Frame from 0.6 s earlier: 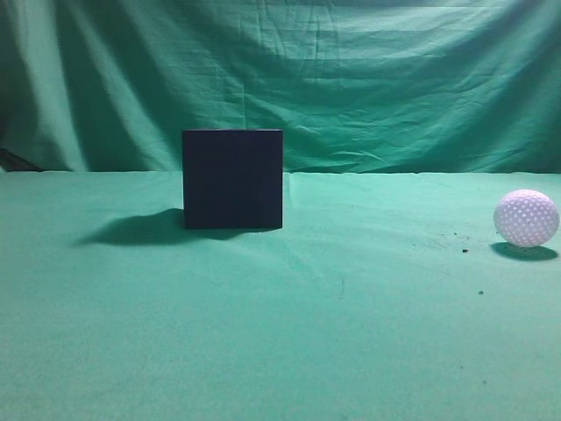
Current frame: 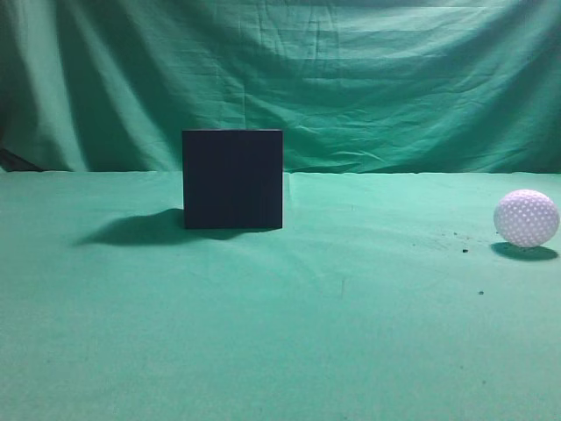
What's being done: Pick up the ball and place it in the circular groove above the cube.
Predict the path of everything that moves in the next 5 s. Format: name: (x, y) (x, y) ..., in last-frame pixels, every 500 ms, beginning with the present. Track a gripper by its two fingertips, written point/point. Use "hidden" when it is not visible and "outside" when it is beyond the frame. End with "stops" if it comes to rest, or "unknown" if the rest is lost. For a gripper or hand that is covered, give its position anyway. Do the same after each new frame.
white dimpled ball: (526, 218) (526, 218) (526, 218) (526, 218) (526, 218) (526, 218) (511, 199) (464, 139) (343, 81) (249, 83) (241, 117)
robot's right gripper: outside outside outside outside outside (516, 146)/outside (480, 227)/(530, 219) (486, 214)/(519, 210) (282, 44)/(313, 48) (221, 101)/(251, 104) (205, 114)/(259, 117)

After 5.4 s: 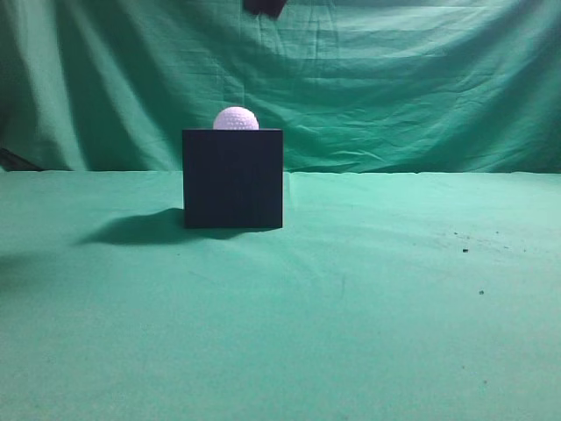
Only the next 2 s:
robot's right gripper: (251, 7)/(262, 9) outside outside stops

